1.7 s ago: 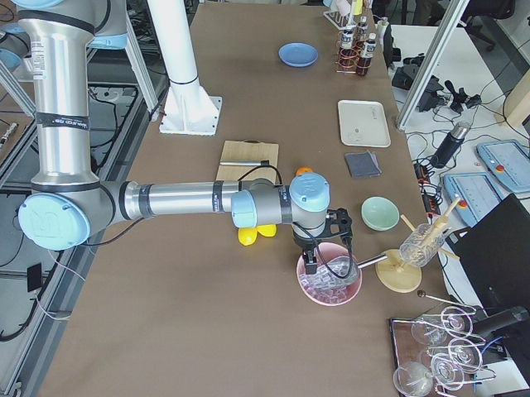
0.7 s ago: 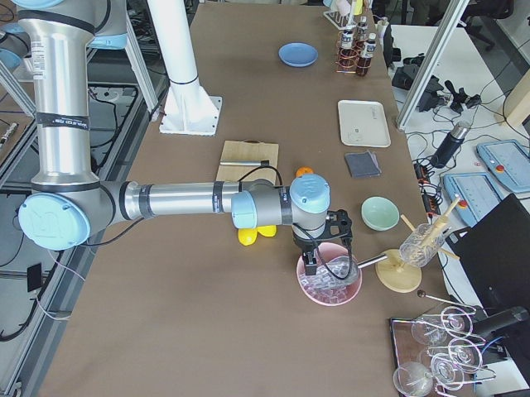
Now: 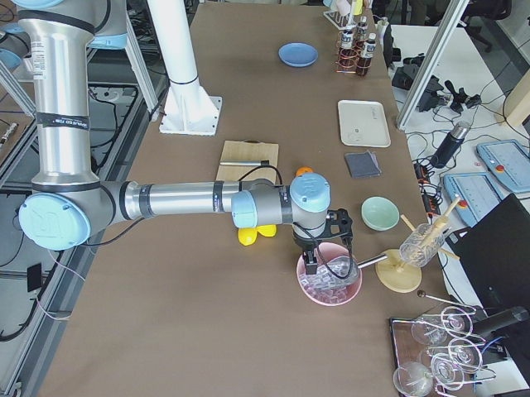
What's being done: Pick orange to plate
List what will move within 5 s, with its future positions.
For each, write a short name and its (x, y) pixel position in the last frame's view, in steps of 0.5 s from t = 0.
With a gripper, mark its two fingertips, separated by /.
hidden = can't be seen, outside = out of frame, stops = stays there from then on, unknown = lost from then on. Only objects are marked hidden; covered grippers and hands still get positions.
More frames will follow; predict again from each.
robot's left gripper: outside outside outside outside outside outside outside outside outside outside/(313, 1) (312, 16)/(311, 21)
robot's right gripper: (305, 240)/(309, 269) (305, 240)/(309, 268) (305, 239)/(310, 268) (305, 239)/(309, 268) (305, 240)/(309, 269) (305, 239)/(310, 268) (306, 239)/(310, 267) (310, 237)/(314, 265) (324, 213)/(328, 239) (334, 174)/(336, 195) (326, 158)/(326, 177)

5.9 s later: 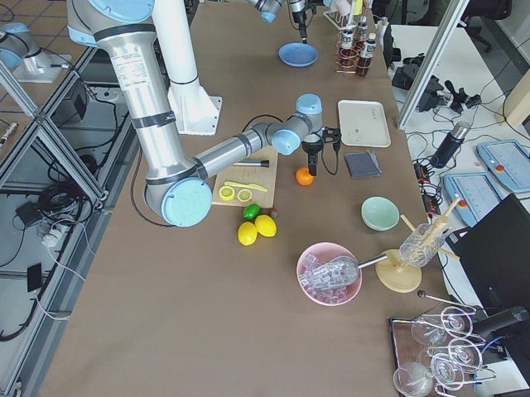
orange fruit: (305, 176) (305, 176) (305, 176) (305, 176) (305, 176) (305, 177) (305, 174) (306, 161) (307, 148) (296, 134) (282, 122)
blue plate: (298, 55) (298, 55) (301, 56) (306, 54) (311, 52) (309, 69) (305, 85) (295, 101) (284, 117) stops
robot's left gripper: (304, 40)/(303, 45) (301, 46)/(300, 50) (301, 49)/(301, 50) (306, 46)/(306, 47) (308, 43)/(308, 43) (307, 57)/(307, 57) (300, 78)/(300, 78) (284, 98)/(285, 98) (280, 107)/(280, 107) (294, 93)/(296, 97) (308, 72)/(311, 77)
robot's right gripper: (314, 158)/(314, 175) (313, 157)/(312, 175) (312, 157)/(312, 174) (309, 161)/(309, 177) (306, 169)/(306, 185) (305, 172)/(304, 188) (304, 171)/(303, 183) (308, 157)/(307, 170) (309, 143)/(307, 156) (299, 125)/(297, 137) (282, 117)/(280, 129)

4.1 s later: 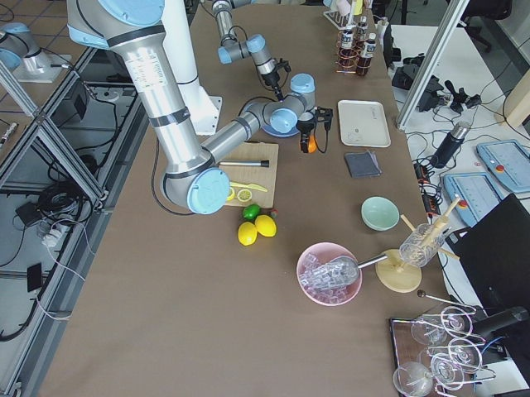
orange fruit: (307, 144) (292, 130) (282, 121) stops
robot's left gripper: (283, 105)/(283, 106) (297, 87)/(300, 92) (312, 64)/(314, 69) (318, 34)/(322, 39) (313, 22)/(314, 29) (302, 14)/(300, 22) (297, 2)/(294, 10) outside/(294, 3) outside stops
robot's right gripper: (308, 139)/(306, 152) (294, 121)/(292, 133) (280, 117)/(278, 128) (282, 115)/(279, 125) (284, 108)/(281, 122) (295, 110)/(293, 124) (308, 149)/(311, 167) (303, 205)/(308, 229) (290, 241)/(293, 270) stops

